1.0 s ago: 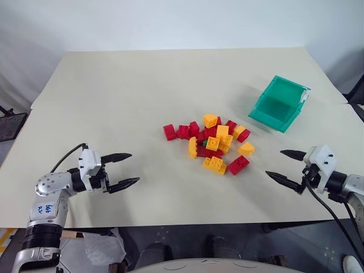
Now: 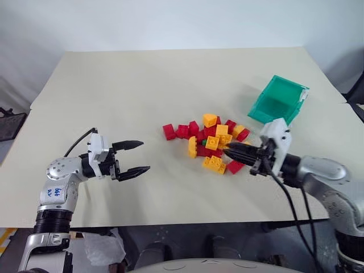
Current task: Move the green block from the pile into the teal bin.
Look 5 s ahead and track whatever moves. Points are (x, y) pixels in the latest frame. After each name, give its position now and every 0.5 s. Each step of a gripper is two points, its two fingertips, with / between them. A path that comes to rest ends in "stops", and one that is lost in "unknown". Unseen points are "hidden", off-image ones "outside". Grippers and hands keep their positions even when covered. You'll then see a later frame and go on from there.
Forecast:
green block: (209, 140) hidden (205, 139) (205, 139) (205, 139) (205, 139) (205, 139) (204, 140) (242, 94) (276, 92) (275, 96)
yellow wedge block: (210, 120) (207, 118) (189, 109) (187, 106) (187, 106) (187, 106) (187, 106) (187, 106) (189, 106) (186, 106) (189, 106)
yellow studded square block: (213, 143) hidden (220, 146) (218, 146) (218, 146) hidden hidden hidden (231, 146) stops
yellow cube block: (222, 131) hidden (219, 120) (217, 119) (217, 119) (217, 119) hidden hidden (219, 119) (216, 119) (219, 119)
left gripper: (144, 143)/(150, 167) (147, 144)/(153, 169) (147, 143)/(154, 169) (149, 140)/(155, 166) (150, 140)/(156, 165) (148, 142)/(156, 167) (149, 141)/(157, 166) (151, 140)/(158, 166) (161, 127)/(172, 152) (192, 101)/(205, 124) (195, 101)/(208, 125)
right gripper: (226, 144)/(223, 150) (200, 139)/(200, 142) (214, 123)/(215, 125) (211, 121)/(207, 130) (209, 120)/(201, 139) (208, 128)/(205, 147) (207, 130)/(204, 146) (205, 133)/(201, 144) (248, 89)/(238, 101) (277, 86)/(271, 96) (271, 87)/(258, 101)

